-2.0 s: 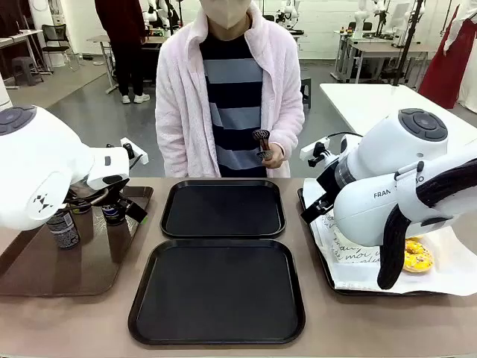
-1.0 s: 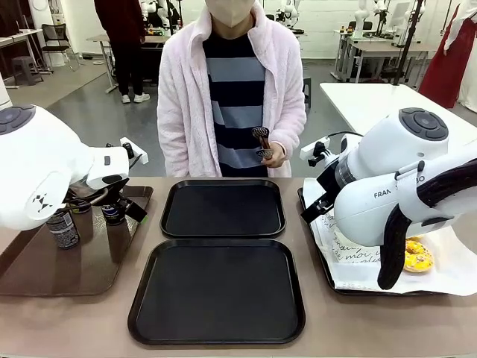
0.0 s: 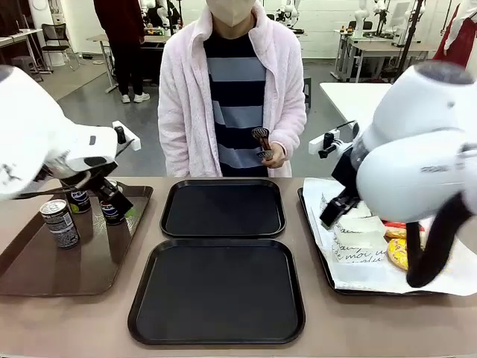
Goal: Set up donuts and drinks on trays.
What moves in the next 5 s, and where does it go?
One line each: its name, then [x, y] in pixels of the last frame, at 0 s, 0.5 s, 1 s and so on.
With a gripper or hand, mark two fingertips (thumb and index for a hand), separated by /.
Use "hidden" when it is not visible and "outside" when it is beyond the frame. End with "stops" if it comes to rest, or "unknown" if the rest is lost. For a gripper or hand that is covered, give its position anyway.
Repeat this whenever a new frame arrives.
chocolate glazed donut: hidden [385, 203] [385, 203] [385, 203] [385, 203] [385, 203] [385, 203] [385, 202] [389, 183] [364, 146] [312, 148]
white printed paper holder: [343, 204] [343, 204] [343, 204] [343, 204] [343, 204] [343, 204] [343, 204] [343, 204] [343, 204] [343, 204] [292, 184]
metal tongs: [263, 145] [264, 145] [265, 145] [265, 145] [283, 148] [304, 151] [394, 162] [416, 170] [404, 166] [361, 154] [324, 152]
hand on the left: outside outside outside outside outside outside outside [178, 176]/[172, 181] [236, 154]/[238, 163] [328, 195]/[323, 201] [276, 175]/[279, 192]
hand on the right: [268, 150]/[262, 163] [270, 151]/[264, 163] [270, 150]/[264, 162] [271, 150]/[265, 162] [288, 149]/[286, 163] [309, 148]/[313, 163] [394, 154]/[404, 164] [414, 163]/[423, 175] [405, 154]/[420, 159] [353, 157]/[358, 165] [323, 155]/[324, 164]
robot's left gripper: [129, 214]/[106, 194] [102, 207]/[79, 185] [97, 205]/[72, 190] [56, 176]/[37, 191] outside outside outside outside outside [11, 166]/outside [54, 191]/[14, 197]
robot's right gripper: [350, 206]/[324, 225] [386, 211]/[359, 234] [394, 211]/[366, 221] outside outside outside stops

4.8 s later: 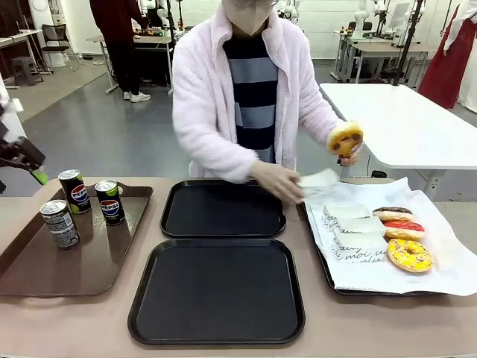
black Pepsi can: [60, 224] [60, 224] [60, 224] [60, 224] [60, 224] [61, 224] [54, 222] [26, 211] [21, 208] [24, 209] [47, 218]
chocolate glazed donut: [345, 139] [263, 161] [232, 181] [250, 252] [260, 299] stops
white printed paper holder: [317, 184] [253, 185] [229, 195] [249, 265] [261, 310] stops
white printed paper holder: [347, 218] [347, 218] [347, 218] [347, 218] [347, 218] [347, 218] [347, 218] [347, 218] [346, 216] [345, 214] [313, 202]
metal tongs: [346, 148] [290, 157] [270, 153] [278, 148] [279, 151] [262, 154] [251, 154] [264, 155] [284, 154] [306, 153] [331, 155]
hand on the left: [302, 178]/[304, 195] [237, 171]/[240, 188] [212, 178]/[215, 195] [229, 243]/[229, 263] [229, 240]/[227, 258] [191, 174]/[188, 182] [184, 159]/[180, 165] [192, 162]/[189, 168] [239, 178]/[238, 184] [295, 196]/[297, 203] [298, 194]/[301, 203]
hand on the right: [341, 156]/[344, 164] [296, 155]/[294, 164] [281, 153]/[279, 165] [284, 151]/[284, 163] [281, 153]/[280, 166] [266, 158]/[263, 171] [258, 158]/[254, 172] [269, 159]/[266, 172] [286, 155]/[283, 169] [303, 151]/[299, 165] [328, 150]/[329, 164]
robot's left gripper: [41, 181]/[3, 190] [59, 194]/[19, 200] [58, 195]/[20, 202] [70, 210]/[32, 213] [81, 216]/[44, 218] [65, 222]/[61, 222] [62, 221]/[55, 221] [39, 204]/[11, 202] [25, 199]/outside [29, 202]/[0, 200] [61, 207]/[35, 205]

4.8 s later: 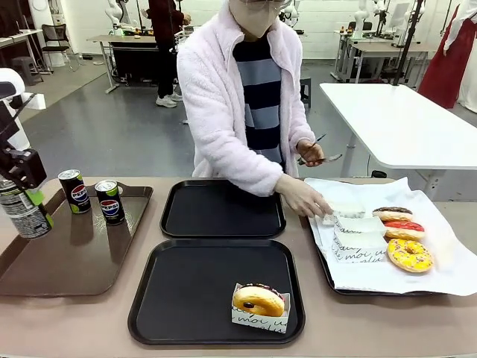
black Pepsi can: [25, 209] [79, 232] [123, 250] [141, 256] [148, 253] [168, 246] [189, 239] [199, 238] [200, 243] [162, 255] [142, 262]
chocolate glazed donut: [393, 216] [393, 216] [393, 216] [390, 214] [363, 203] [307, 186] [252, 169] hidden [232, 175] [245, 220] [255, 254]
white printed paper holder: [344, 213] [268, 185] [222, 169] [221, 170] [224, 172] [226, 173] [229, 173] [228, 174] [231, 182] [245, 230] [254, 264]
metal tongs: [318, 153] [351, 158] [389, 170] [410, 184] [382, 181] [333, 169] [285, 156] [266, 148] [280, 149] [292, 150] [289, 150]
hand on the left: [328, 207]/[332, 214] [254, 175]/[256, 187] [209, 156]/[209, 169] [208, 156]/[208, 169] [210, 157]/[209, 171] outside outside outside outside outside [226, 223]/[224, 242]
hand on the right: [313, 148]/[309, 163] [350, 153]/[359, 164] [389, 162]/[407, 172] [410, 171]/[428, 181] [385, 167]/[398, 175] [338, 158]/[345, 166] [292, 149]/[292, 157] [275, 147]/[273, 158] [284, 152]/[280, 165] [292, 151]/[286, 164] [288, 151]/[283, 164]
robot's left gripper: [40, 202]/[12, 201] [94, 225]/[69, 218] [139, 251]/[117, 239] [155, 258]/[134, 245] [159, 255]/[138, 242] [190, 237]/[170, 226] [207, 236]/[187, 227] [213, 241]/[195, 233] [212, 243]/[194, 235] [196, 249]/[177, 239] [132, 265]/[115, 251]

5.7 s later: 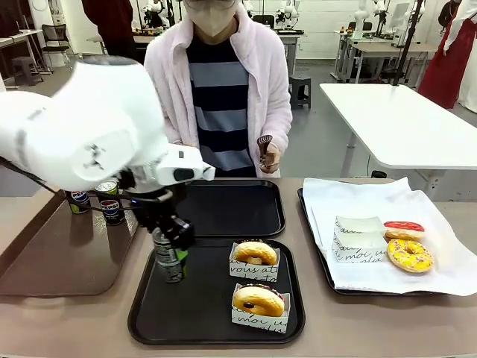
black Pepsi can: [169, 255] [183, 256] [189, 257] stops
red glazed donut: [404, 230] [404, 230] [404, 230] [404, 230] [403, 231] [402, 231] [402, 231] [402, 231] [399, 230] [385, 199] [293, 168]
white printed paper holder: [359, 230] [359, 230] [359, 230] [359, 230] [341, 214] [266, 189] [220, 177] [219, 173] [221, 172] [227, 173] [229, 173]
metal tongs: [265, 152] [269, 152] [283, 152] [307, 151] [319, 152] [327, 160] [374, 171] [421, 188] [432, 195] [403, 177] [322, 159]
hand on the left: [183, 148]/[182, 155] [198, 155]/[195, 161] [215, 158]/[212, 163] [302, 196]/[295, 201] [324, 203]/[322, 216] [251, 176]/[250, 192] [208, 160]/[205, 175] [208, 156]/[204, 170] [211, 154]/[206, 169] [215, 157]/[212, 171] [216, 156]/[214, 170]
hand on the right: [268, 155]/[262, 169] [271, 154]/[265, 167] [282, 151]/[276, 166] [303, 149]/[297, 164] [313, 149]/[308, 165] [320, 153]/[326, 169] [369, 158]/[387, 168] [420, 174]/[438, 186] [433, 183]/[447, 196] [405, 165]/[421, 175] [332, 151]/[335, 161]
robot's left gripper: [178, 256]/[160, 244] [200, 256]/[182, 246] [203, 258]/[178, 242] [201, 252]/[172, 233] [169, 235]/[136, 214] [166, 235]/[132, 215] [118, 178]/[80, 176] [118, 164]/[79, 164] [117, 166]/[78, 166] [116, 175]/[80, 174] [120, 182]/[85, 182]

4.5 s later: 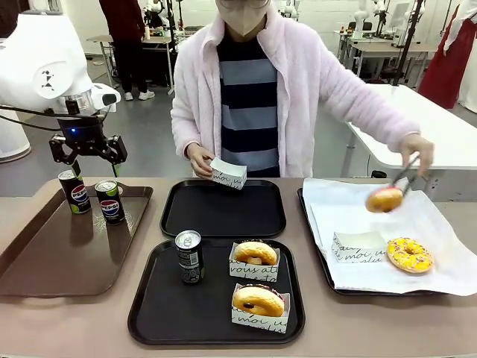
black Pepsi can: [110, 202] [110, 202] [110, 202] [110, 202] [110, 203] [109, 204] [91, 181] [81, 168] [92, 168] [120, 171] [156, 177]
red glazed donut: [385, 199] [293, 168] [233, 154] [224, 165] [245, 193] [257, 207] stops
white printed paper holder: [227, 173] [229, 173] [229, 173] [227, 175] [247, 202] [259, 217] stops
white printed paper holder: [360, 247] [360, 247] [360, 247] [360, 247] [360, 247] [360, 247] [360, 247] [360, 247] [360, 247] [353, 236] [336, 210]
metal tongs: [403, 177] [322, 159] [270, 147] [269, 145] [283, 145] [286, 146] [269, 147] [260, 148] [269, 147] [289, 146] [304, 146]
hand on the left: [215, 157]/[212, 171] [216, 156]/[214, 170] [215, 156]/[214, 169] [211, 158]/[210, 171] [230, 189]/[231, 201] [241, 207]/[242, 219] [207, 174]/[204, 181] [186, 155]/[182, 159] [210, 153]/[205, 159] [258, 157]/[253, 166] [285, 176]/[283, 187]
hand on the right: [405, 165]/[421, 175] [332, 151]/[335, 161] [284, 144]/[281, 154] [281, 146]/[278, 160] [288, 148]/[284, 161] [288, 148]/[283, 160] [272, 150]/[266, 162] [262, 151]/[255, 163] [270, 149]/[262, 162] [286, 147]/[279, 159] [300, 145]/[294, 158]
robot's left gripper: [116, 175]/[80, 174] [120, 182]/[85, 182] [119, 191]/[85, 192] [124, 196]/[90, 197] [113, 205]/[107, 205] [114, 203]/[106, 203] [101, 173]/[76, 172] [96, 169]/[70, 168] [97, 170]/[72, 169] [134, 171]/[111, 167] [173, 174]/[153, 168]

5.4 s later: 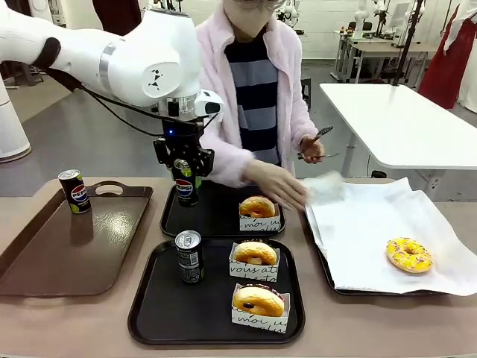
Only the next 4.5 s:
black Pepsi can: [185, 183] [148, 185] [104, 187] [110, 183] [124, 180] [145, 180] [156, 181] [132, 182] [142, 187] [181, 193]
yellow sprinkled donut: [410, 255] [410, 255] [410, 255] [338, 185] [253, 138] [228, 152] [245, 178] [255, 189] stops
white printed paper holder: [323, 189] [262, 169] [211, 157] [218, 156] [225, 154] [227, 164] [244, 186] [255, 196] stops
metal tongs: [316, 146] [354, 175] [395, 211] [345, 171] [284, 136] [275, 129] [293, 131] [294, 133] [284, 131] [278, 127]
hand on the left: [307, 190]/[307, 204] [249, 165]/[250, 179] [201, 148]/[200, 160] [206, 146]/[209, 159] [210, 143]/[216, 156] [213, 151]/[217, 163] [230, 176]/[234, 186] [219, 169]/[218, 176] outside outside
hand on the right: [311, 144]/[306, 157] [340, 167]/[347, 179] [370, 196]/[391, 205] [343, 165]/[354, 175] [298, 134]/[298, 144] [286, 135]/[283, 146] [293, 138]/[288, 149] [288, 140]/[281, 151] [278, 141]/[272, 152] [271, 139]/[265, 150]
robot's left gripper: [196, 185]/[177, 179] [119, 190]/[102, 181] [114, 193]/[97, 183] [118, 188]/[100, 180] [131, 185]/[113, 177] [155, 183]/[137, 176] [175, 186]/[157, 181] [127, 185]/[110, 177] [154, 194]/[137, 187] [192, 197]/[174, 192]

